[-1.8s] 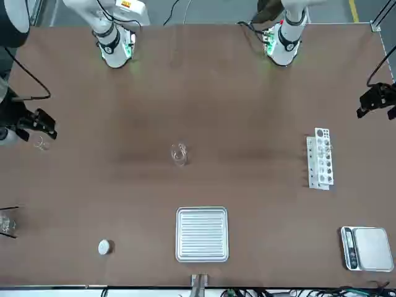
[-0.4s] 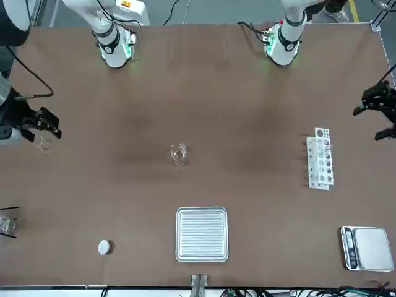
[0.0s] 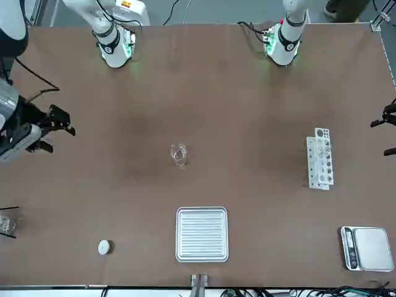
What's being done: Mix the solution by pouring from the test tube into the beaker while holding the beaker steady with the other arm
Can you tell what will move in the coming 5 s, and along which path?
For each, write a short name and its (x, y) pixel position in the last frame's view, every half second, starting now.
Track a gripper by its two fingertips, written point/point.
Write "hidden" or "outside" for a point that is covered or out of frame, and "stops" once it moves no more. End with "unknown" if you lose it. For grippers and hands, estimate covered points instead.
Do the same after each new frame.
left gripper: (74, 134)/(52, 151) (89, 147)/(75, 172) (115, 168)/(108, 195) (137, 161)/(132, 187) (155, 155)/(152, 180) (161, 153)/(158, 177) (165, 152)/(162, 175) (168, 150)/(166, 174) (170, 149)/(169, 173) (173, 148)/(171, 171) (174, 146)/(173, 168)
right gripper: (371, 126)/(384, 154) (369, 126)/(376, 156) (345, 137)/(347, 165) (333, 135)/(334, 160) (324, 138)/(325, 157) (324, 141)/(325, 158) (323, 144)/(324, 158) (321, 147)/(322, 158) stops

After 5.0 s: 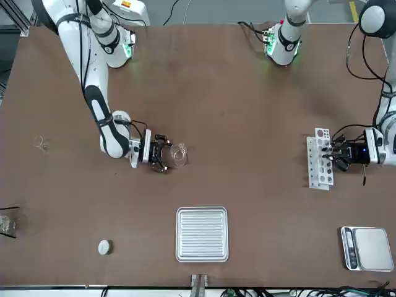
glass test tube: (323, 153) (324, 153) (328, 152) (332, 151) (335, 150) (330, 155) (311, 160) (281, 159) (252, 158) (226, 154) (212, 151)
left gripper: (174, 146)/(173, 168) (177, 144)/(176, 167) (178, 144)/(177, 167) (179, 144)/(179, 166) stops
right gripper: (322, 149)/(322, 156) (323, 148)/(324, 155) (328, 146)/(329, 152) (333, 144)/(334, 150) (336, 142)/(337, 149) (328, 148)/(329, 155) (309, 152)/(309, 159) (279, 152)/(279, 159) (250, 152)/(249, 159) (223, 149)/(222, 156) (209, 146)/(208, 153)

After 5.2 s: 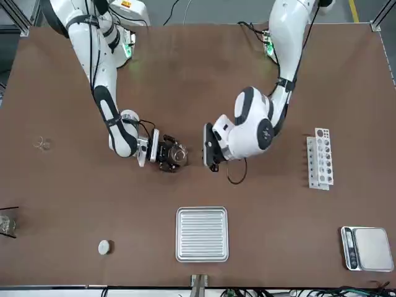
glass test tube: (207, 150) (203, 149) (204, 148) (201, 149) (200, 150) (198, 150) (197, 151) (199, 154) stops
right gripper: (204, 146)/(204, 153) (196, 145)/(196, 152) (192, 146)/(193, 152) (191, 147)/(191, 153) (190, 147)/(191, 153) stops

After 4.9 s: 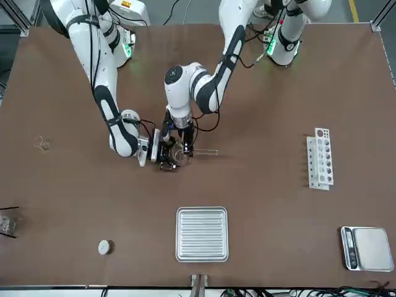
glass test tube: (200, 152) (200, 152) (199, 151) (199, 151) (199, 151) (199, 150) (199, 151) (200, 153) (216, 159) (249, 171) (283, 174)
right gripper: (190, 150)/(191, 157) (190, 150)/(191, 156) (190, 149)/(190, 155) (189, 149)/(190, 155) (189, 148)/(190, 155) (189, 148)/(189, 155) (189, 149)/(190, 156) (190, 151)/(190, 157) (205, 159)/(206, 167) (241, 168)/(242, 177) (276, 168)/(276, 176)

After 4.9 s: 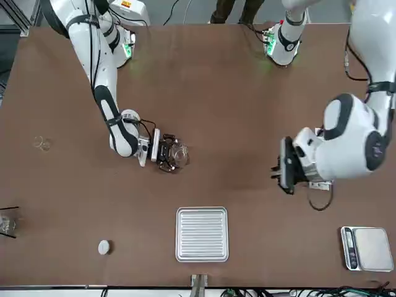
glass test tube: (279, 174) (301, 171) (308, 155) (326, 140) (330, 139) (331, 141) (332, 144) (332, 145) (332, 146) (330, 147) (328, 150)
left gripper: (181, 144)/(179, 168) (181, 144)/(179, 168) (181, 144)/(179, 168) (180, 144)/(179, 169) (179, 144)/(178, 169) (178, 144)/(177, 170) (178, 144)/(177, 170) (176, 145)/(176, 170) (175, 146)/(175, 170) (174, 147)/(173, 171) (172, 148)/(172, 172)
right gripper: (271, 169)/(271, 177) (298, 165)/(297, 172) (307, 148)/(306, 155) (327, 129)/(326, 136) (331, 127)/(330, 134) (332, 130)/(331, 137) (333, 133)/(332, 139) (334, 134)/(334, 141) (333, 136)/(333, 142) (331, 137)/(331, 143) (329, 141)/(329, 147)

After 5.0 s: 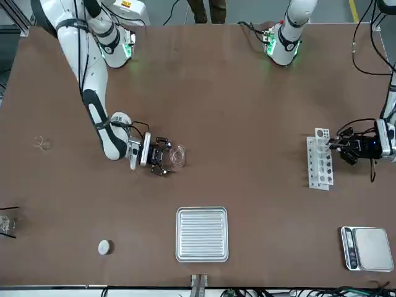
left gripper: (172, 148)/(172, 172) (171, 147)/(171, 172) (171, 147)/(171, 172) (169, 148)/(168, 173) (157, 157)/(153, 182) (139, 170)/(132, 196) (125, 184)/(116, 208) (119, 192)/(106, 211) (113, 201)/(96, 213) (104, 197)/(85, 204) (95, 179)/(74, 185)
right gripper: (329, 141)/(329, 147) (326, 145)/(327, 151) (325, 147)/(326, 154) (323, 148)/(324, 154) (323, 147)/(324, 158) (323, 144)/(326, 163) (330, 141)/(335, 166) (341, 132)/(347, 162) (351, 124)/(359, 158) (346, 120)/(362, 151) (333, 125)/(356, 146)

